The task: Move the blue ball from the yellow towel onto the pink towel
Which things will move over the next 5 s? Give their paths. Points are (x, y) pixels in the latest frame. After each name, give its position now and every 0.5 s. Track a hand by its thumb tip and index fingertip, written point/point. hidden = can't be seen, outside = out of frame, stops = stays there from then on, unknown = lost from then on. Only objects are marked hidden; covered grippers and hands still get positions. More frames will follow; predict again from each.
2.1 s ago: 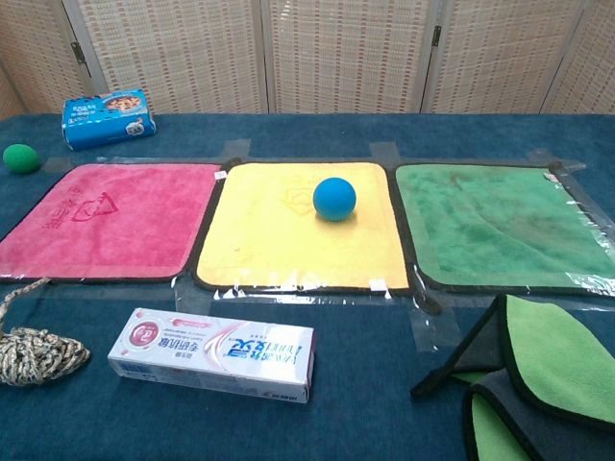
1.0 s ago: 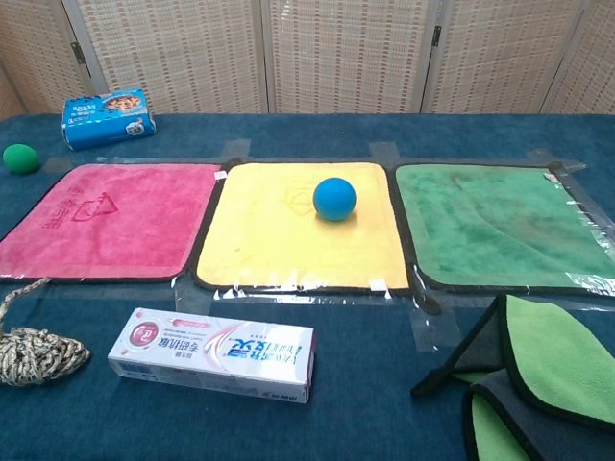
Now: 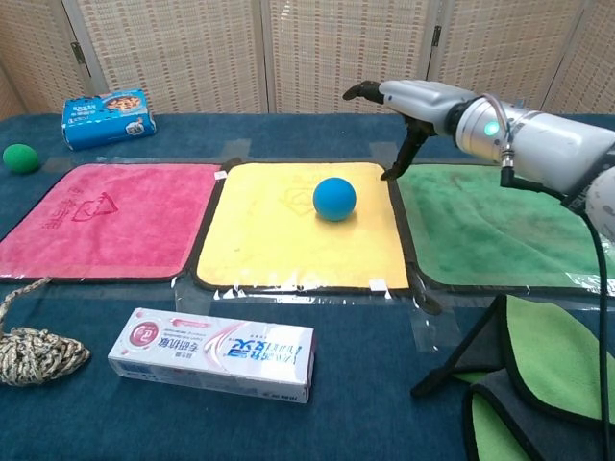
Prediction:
blue ball: (334, 199) (334, 199) (329, 199) (303, 199) (280, 199) (285, 198) stops
left robot hand: outside outside outside outside outside outside (54, 103)/(119, 74) (203, 99)/(272, 99) (270, 129)/(325, 136) (282, 161)/(324, 171) (293, 181)/(328, 198)
right robot hand: (382, 178)/(344, 97) (363, 188)/(328, 113) (353, 193)/(321, 119) (325, 195)/(290, 120) (299, 189)/(259, 108) (377, 160)/(332, 66) (560, 150)/(516, 40) (613, 155)/(591, 41) (613, 161)/(602, 47) (613, 170)/(608, 57) (613, 177)/(607, 65)

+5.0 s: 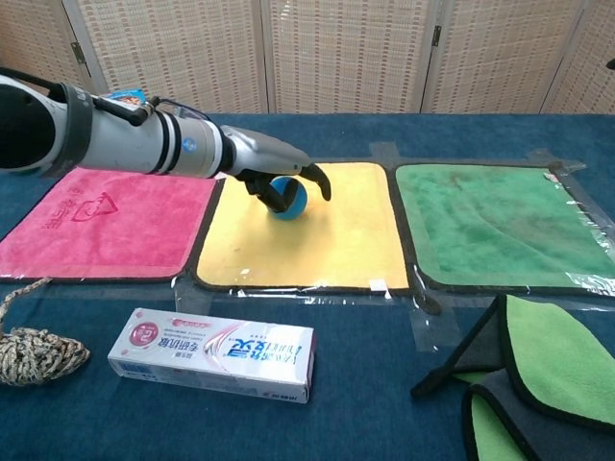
blue ball: (285, 198) (285, 198) (271, 203) (229, 206) (208, 214) (221, 218) (198, 209) (174, 202) (158, 198) (147, 197) (147, 197)
left robot hand: (293, 181)/(328, 198) (296, 183)/(320, 206) (287, 180)/(302, 209) (245, 173)/(257, 205) (234, 160)/(253, 193) (234, 202)/(250, 230) (212, 193)/(226, 219) (189, 196)/(201, 220) (172, 188)/(182, 212) (154, 161)/(172, 185) (140, 125)/(172, 147)

